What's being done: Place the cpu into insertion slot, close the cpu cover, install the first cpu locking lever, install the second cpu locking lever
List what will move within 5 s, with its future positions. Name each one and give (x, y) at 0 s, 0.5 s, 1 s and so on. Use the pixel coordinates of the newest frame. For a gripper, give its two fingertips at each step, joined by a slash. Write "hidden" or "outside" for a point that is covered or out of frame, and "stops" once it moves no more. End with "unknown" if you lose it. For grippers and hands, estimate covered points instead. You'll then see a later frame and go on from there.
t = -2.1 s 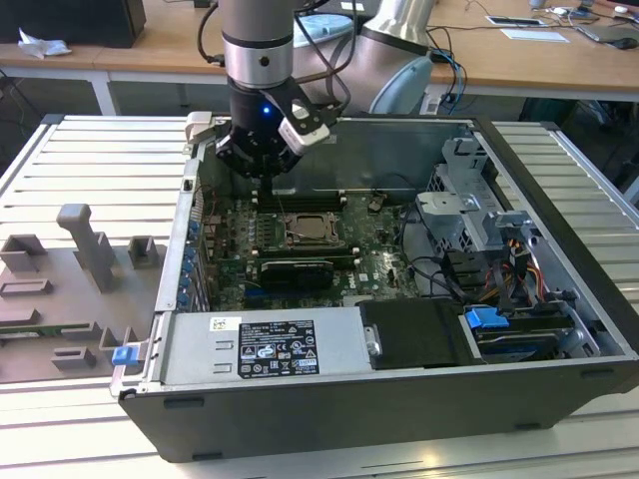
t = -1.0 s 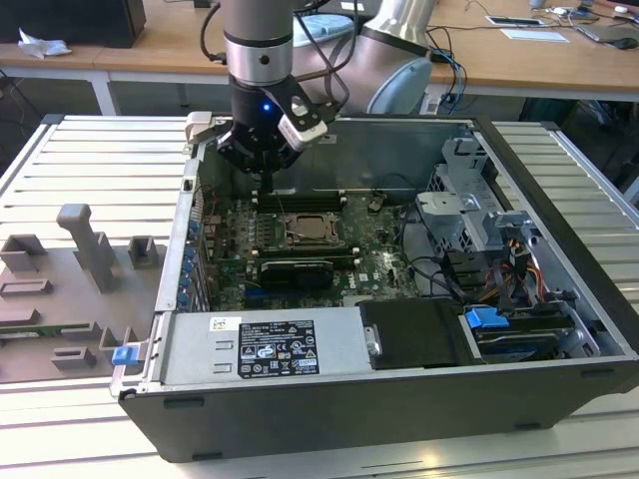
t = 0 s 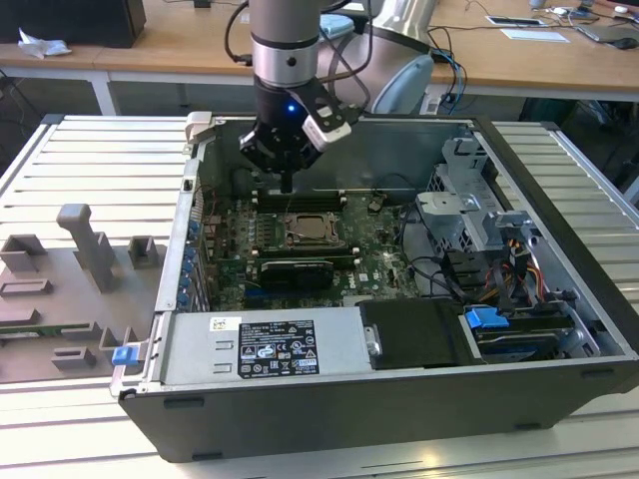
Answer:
metal cpu locking lever: (291, 201) (306, 205) (306, 205) (306, 205) (306, 205) (306, 205) (306, 206) (306, 208) stops
gripper: (286, 191)/(286, 191) (298, 192)/(297, 192) (299, 193)/(299, 193) (302, 197)/(302, 197) (305, 200)/(305, 200) (306, 200)/(306, 200) (311, 202)/(310, 202) (314, 202)/(314, 202) stops

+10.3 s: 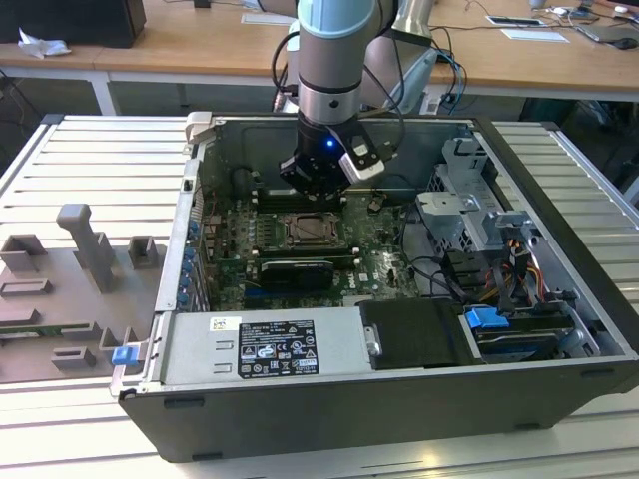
gripper: (320, 210)/(319, 210) (320, 207)/(320, 207) (322, 193)/(321, 193) (322, 196)/(322, 196) (323, 202)/(322, 202) (322, 209)/(322, 209) (323, 215)/(323, 215) (323, 218)/(323, 218) (324, 220)/(323, 220) (324, 226)/(324, 226) (322, 232)/(322, 232)

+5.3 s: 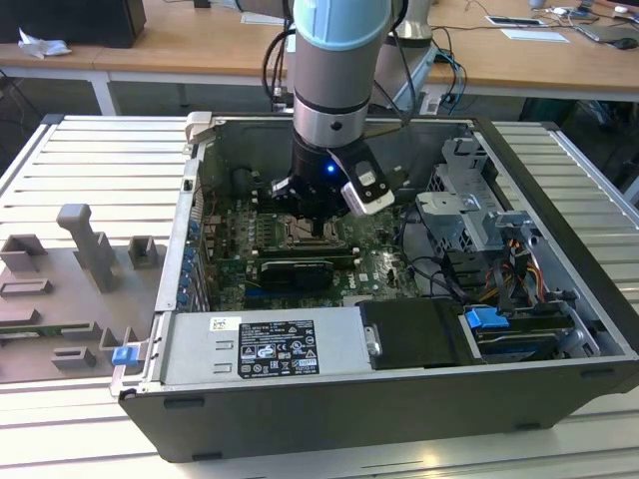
gripper: (317, 233)/(317, 233) (296, 238)/(296, 238) (295, 243)/(294, 243) (291, 244)/(290, 244) (289, 244)/(288, 244) (288, 246)/(288, 247) (286, 246)/(286, 247) (284, 246)/(283, 246) (283, 242)/(283, 242) stops

